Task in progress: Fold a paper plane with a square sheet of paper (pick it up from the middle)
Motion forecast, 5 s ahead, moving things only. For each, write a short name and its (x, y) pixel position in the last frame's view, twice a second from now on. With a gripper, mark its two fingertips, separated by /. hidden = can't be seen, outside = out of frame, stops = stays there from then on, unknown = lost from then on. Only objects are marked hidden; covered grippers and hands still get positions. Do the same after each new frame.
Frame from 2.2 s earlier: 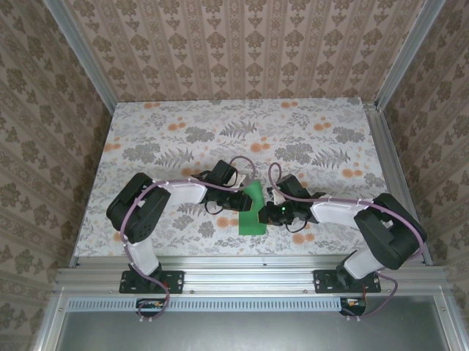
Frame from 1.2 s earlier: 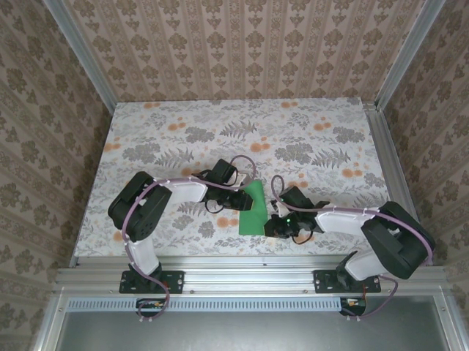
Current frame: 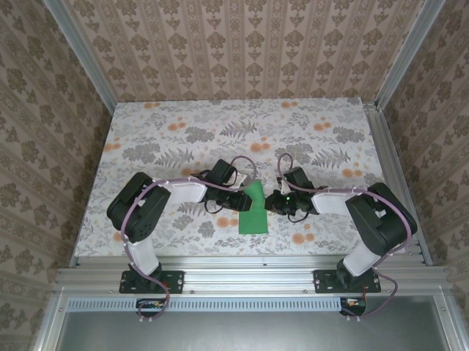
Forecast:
robot's left gripper: (244, 206)/(249, 207) (244, 206)/(249, 207) (241, 208)/(246, 209) (241, 208)/(246, 209) (238, 209)/(243, 210) (236, 210)/(241, 211) (247, 201)/(251, 202) (250, 213)/(254, 214) (249, 214)/(254, 215) (245, 216)/(250, 217) (243, 217)/(248, 219)
robot's right gripper: (264, 207)/(266, 208) (256, 199)/(258, 200) (260, 197)/(262, 197) (246, 190)/(248, 191) (251, 190)/(253, 191) (255, 186)/(257, 187) (252, 188)/(254, 189) (251, 189)/(253, 190) (253, 186)/(255, 187) (255, 182)/(257, 183) (262, 177)/(264, 178)

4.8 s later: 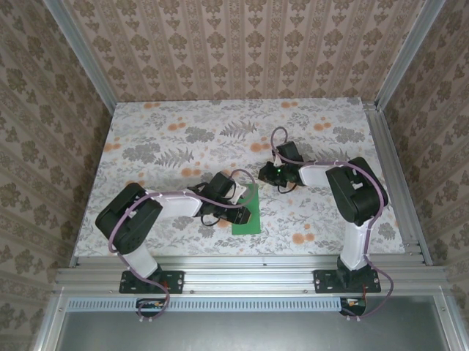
green folded paper: (245, 210) (245, 210) (244, 210) (244, 210) (245, 210) (244, 209) (242, 207) (240, 196) (239, 184) (239, 177) (239, 174)
robot's left gripper: (243, 217)/(248, 219) (243, 217)/(248, 219) (242, 210)/(249, 212) (234, 215)/(242, 217) (234, 218)/(242, 220) (234, 217)/(242, 219) (230, 213)/(239, 214) (217, 197)/(229, 195) (215, 198)/(226, 193) (218, 199)/(227, 193) (220, 195)/(227, 190)
robot's right gripper: (259, 177)/(261, 178) (254, 187)/(256, 187) (255, 209)/(257, 209) (252, 212)/(259, 214) (253, 213)/(261, 215) (246, 211)/(253, 213) (244, 210)/(247, 212) (242, 203)/(243, 203) (243, 186)/(243, 187) (242, 178)/(242, 178) (241, 176)/(242, 177)

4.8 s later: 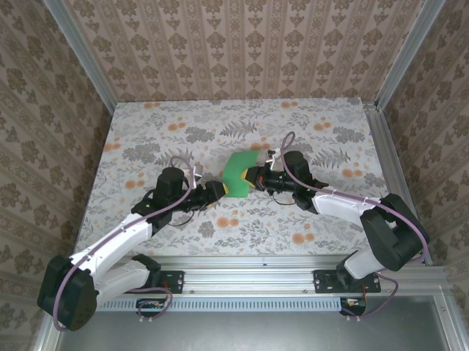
green folded paper: (239, 174) (238, 173) (237, 175) (237, 176) (237, 187) (242, 196) (246, 201) (248, 202) stops
robot's left gripper: (219, 196)/(227, 190) (221, 192)/(226, 188) (221, 189)/(226, 184) (224, 190)/(224, 190) (223, 200)/(224, 199) (228, 212)/(230, 212) (233, 215)/(234, 214) (237, 215)/(239, 214) (241, 212)/(243, 212) (248, 208)/(251, 207) (248, 209)/(252, 208)
robot's right gripper: (241, 176)/(242, 177) (242, 177)/(242, 177) (242, 178)/(242, 179) (241, 178)/(242, 179) (241, 189)/(243, 191) (243, 197)/(249, 201) (258, 199)/(268, 202) (257, 197)/(262, 199) (257, 203)/(261, 204) stops

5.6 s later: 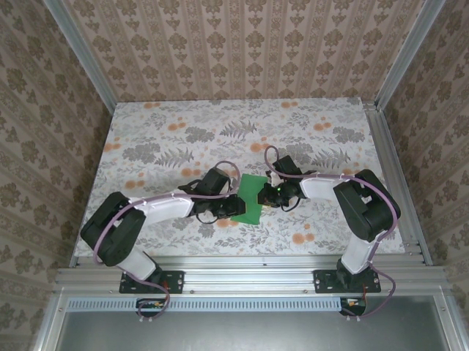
robot's left gripper: (241, 212)/(245, 211) (239, 211)/(240, 211) (242, 209)/(243, 209) (245, 209)/(246, 209) (246, 210)/(246, 210) (253, 205)/(253, 205) stops
robot's right gripper: (257, 203)/(260, 204) (258, 203)/(260, 204) (257, 202)/(259, 203) (260, 202)/(262, 203) (264, 194)/(266, 194) stops

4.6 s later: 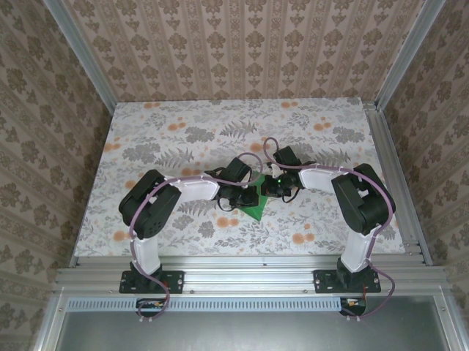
robot's right gripper: (262, 194)/(263, 194) (262, 194)/(263, 194) (262, 194)/(263, 194) (262, 194)/(263, 194) (265, 194)/(266, 195) (266, 192)/(267, 192) (266, 196)/(270, 197) (266, 198)/(269, 199) (263, 202)/(265, 203) stops

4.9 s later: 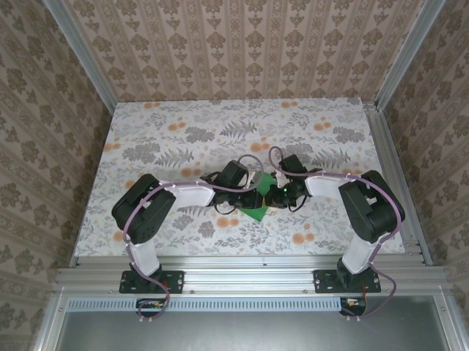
robot's left gripper: (258, 204)/(262, 204) (260, 212)/(262, 212) (263, 217)/(265, 217) (260, 221)/(262, 222) (260, 223)/(262, 223) (262, 217)/(264, 217) (261, 208)/(263, 208) (261, 208)/(262, 208) (253, 205)/(255, 205) (254, 198)/(256, 198) (254, 198)/(255, 198)

